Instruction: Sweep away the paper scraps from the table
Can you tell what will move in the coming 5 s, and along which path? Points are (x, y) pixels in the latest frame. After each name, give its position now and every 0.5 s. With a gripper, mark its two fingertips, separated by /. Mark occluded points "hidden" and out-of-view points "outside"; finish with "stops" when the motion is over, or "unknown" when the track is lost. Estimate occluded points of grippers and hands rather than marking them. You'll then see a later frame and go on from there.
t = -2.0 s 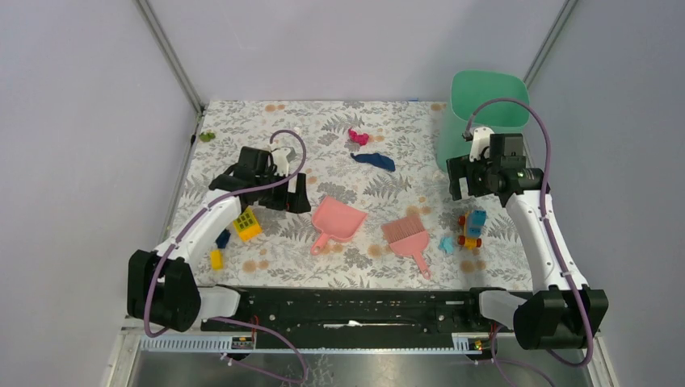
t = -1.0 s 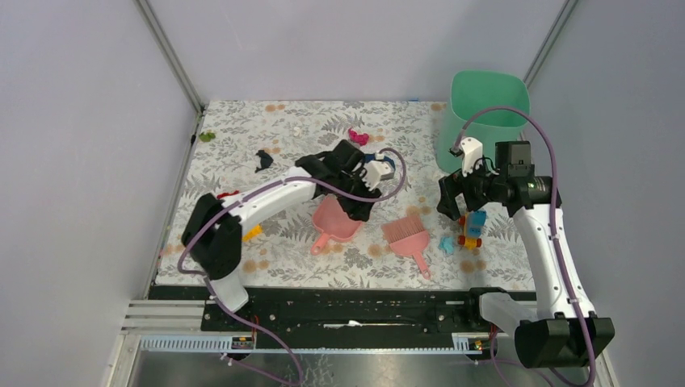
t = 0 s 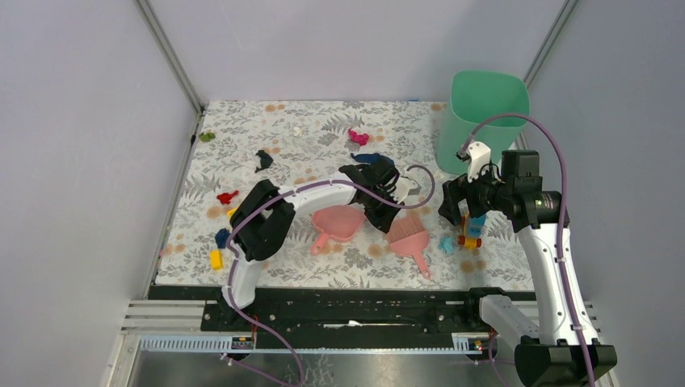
pink hand brush: (409, 241) (411, 243) (414, 245) (415, 246) (415, 248) (406, 233) (398, 214) stops
robot's left gripper: (387, 230)/(389, 233) (389, 225)/(397, 232) (393, 226)/(393, 226) (361, 172)/(370, 177) (345, 137)/(363, 155) (315, 146)/(335, 163) (310, 144)/(331, 161) (309, 143)/(329, 160) (307, 144)/(328, 161) (301, 143)/(322, 159) (291, 144)/(316, 160)
robot's right gripper: (439, 210)/(464, 195) (439, 213)/(464, 197) (438, 213)/(463, 199) (431, 233)/(447, 214) (428, 251)/(430, 229) (422, 239)/(423, 226) (414, 214)/(420, 205) (431, 231)/(431, 231) (423, 235)/(424, 233) (390, 244)/(391, 242) (389, 250)/(385, 239)

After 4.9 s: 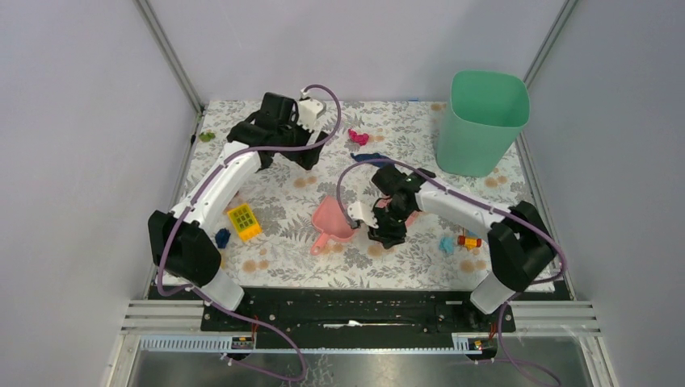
pink hand brush: (395, 212) (396, 215) (396, 216) (397, 217) (404, 220) (404, 226) (393, 224) (390, 220) (389, 217) (384, 220) (372, 208)
robot's left gripper: (293, 144)/(317, 160) (282, 148)/(310, 160) (271, 151)/(299, 161) (270, 152)/(298, 162) (271, 156)/(298, 165) (291, 164)/(312, 168) (315, 197)/(327, 191) (331, 207)/(342, 201) (349, 205)/(356, 202) (357, 201)/(357, 201) (343, 193)/(343, 193)
robot's right gripper: (386, 248)/(383, 238) (385, 242)/(379, 233) (390, 242)/(381, 232) (390, 239)/(377, 227) (387, 235)/(382, 230) (377, 232)/(376, 226) (366, 221)/(366, 216) (362, 212)/(363, 206) (362, 208)/(363, 202) (362, 211)/(365, 201) (382, 188)/(392, 163)

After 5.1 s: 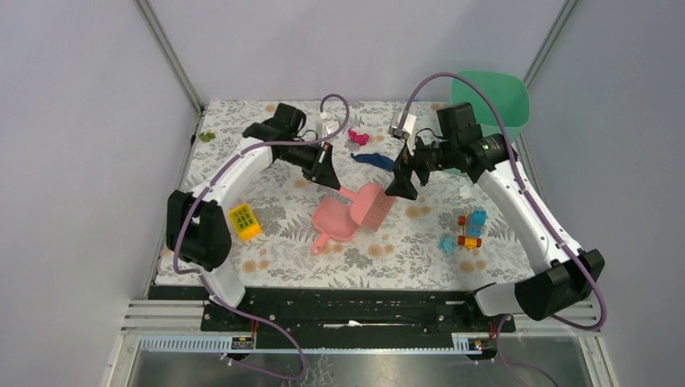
pink hand brush: (368, 204) (367, 200) (373, 199) (373, 205) (373, 208) (373, 208) (356, 201) (287, 172) (266, 178) (269, 176) (270, 175)
pink dustpan: (336, 222) (336, 222) (336, 222) (336, 222) (336, 222) (336, 222) (336, 222) (336, 222) (336, 222) (338, 224) (346, 232)
robot's left gripper: (340, 187)/(340, 187) (336, 182)/(336, 182) (339, 171)/(340, 177) (341, 180)/(343, 189) (344, 186)/(344, 190) (345, 188)/(345, 189) (330, 185)/(330, 186) (270, 166)/(272, 166) (251, 176)/(252, 176) stops
robot's right gripper: (385, 192)/(393, 166) (381, 198)/(384, 176) (373, 189)/(373, 189) (371, 195)/(371, 194) (371, 198)/(371, 198) (370, 197)/(370, 196) (371, 187)/(381, 174) (373, 199)/(385, 194) (359, 221)/(374, 220) (365, 216)/(368, 215) (365, 208)/(378, 204)

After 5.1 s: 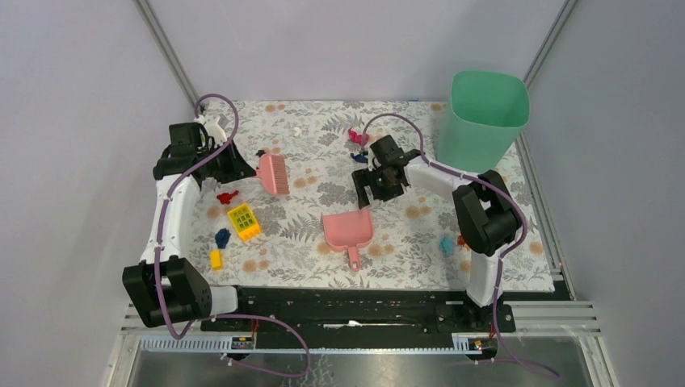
pink hand brush: (270, 174) (272, 174) (275, 175) (276, 175) (275, 175) (275, 174) (276, 174) (279, 174) (281, 177) (284, 180) (285, 181)
pink dustpan: (348, 233) (348, 233) (348, 233) (348, 233) (347, 234) (347, 235) (353, 232) (363, 225) stops
robot's right gripper: (361, 206)/(383, 199) (364, 192)/(387, 182) (374, 222)/(396, 212) (369, 222)/(387, 213) (361, 223)/(371, 221) (365, 222)/(370, 221) (372, 223)/(372, 223) (372, 203)/(373, 202) (369, 207)/(384, 186) (398, 253)/(409, 231) (390, 237)/(399, 220)

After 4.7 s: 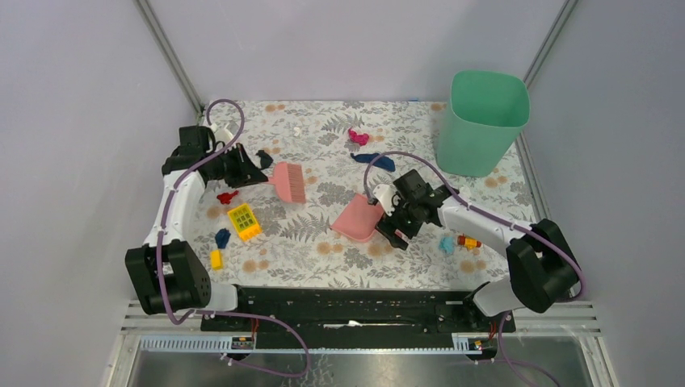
pink hand brush: (286, 182) (285, 181) (285, 181) (269, 155) (302, 170) (366, 213) (430, 255) (422, 239) (369, 190) (406, 173) (449, 199)
pink dustpan: (362, 220) (362, 219) (362, 219) (362, 192) (397, 139) (416, 124) (436, 109) (446, 117) (440, 141) (447, 152) (457, 157)
light blue paper scrap: (446, 245) (446, 245) (446, 245) (446, 245) (446, 245) hidden hidden hidden (335, 160) hidden (332, 161)
robot's left gripper: (266, 179)/(267, 178) (265, 177)/(266, 177) (265, 177)/(266, 177) (251, 153)/(252, 153) (295, 168)/(296, 168) (361, 216)/(361, 216) (409, 232)/(410, 232) (410, 227)/(411, 227) (329, 172)/(329, 171) (392, 160)/(393, 160) (428, 190)/(428, 189)
robot's right gripper: (393, 245)/(404, 224) (387, 232)/(394, 219) (391, 236)/(396, 227) (391, 218)/(395, 210) (420, 154)/(428, 149) (436, 135)/(445, 131) (456, 151)/(466, 147) (472, 158)/(482, 154) (466, 181)/(475, 175) (479, 186)/(487, 180) (491, 190)/(501, 184)

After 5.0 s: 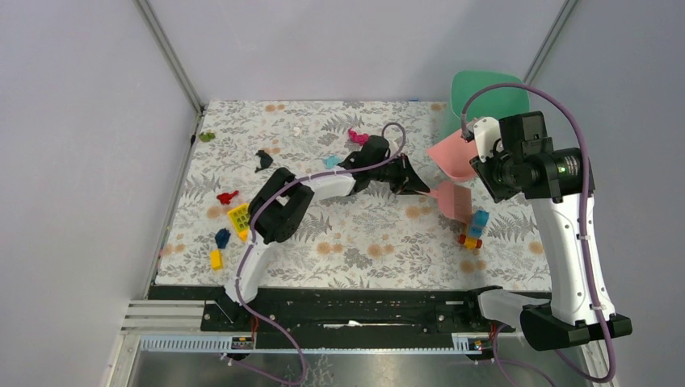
pink hand brush: (451, 200) (442, 203) (401, 193) (376, 177) (381, 150) (392, 151) (403, 177) (394, 155) (400, 149) (387, 156) (374, 163)
pink dustpan: (457, 157) (455, 166) (445, 192) (433, 217) (430, 221) (424, 216) (420, 213) (421, 215) (426, 217) stops
long dark blue paper scrap: hidden hidden (374, 160) (374, 160) (374, 160) (375, 160) (386, 185) (392, 189) (392, 189) (388, 189) (385, 189)
white paper scrap: hidden hidden (400, 177) (401, 178) (401, 179) (401, 179) (413, 198) (411, 203) (413, 204) stops
robot's left gripper: (428, 190)/(429, 189) (426, 197)/(426, 196) (365, 185)/(366, 184) (363, 168)/(364, 168) (367, 142)/(368, 143) (384, 148)/(385, 148) (392, 169)/(393, 169) (375, 146)/(376, 146) (388, 143)/(389, 143) (412, 165)/(412, 164) (366, 160)/(367, 160)
robot's right gripper: (492, 190)/(501, 184) (491, 192)/(501, 186) (480, 218)/(487, 211) (465, 237)/(471, 230) (456, 238)/(463, 233) (450, 237)/(457, 232) (446, 233)/(452, 228) (447, 237)/(454, 232) (452, 241)/(459, 236) stops

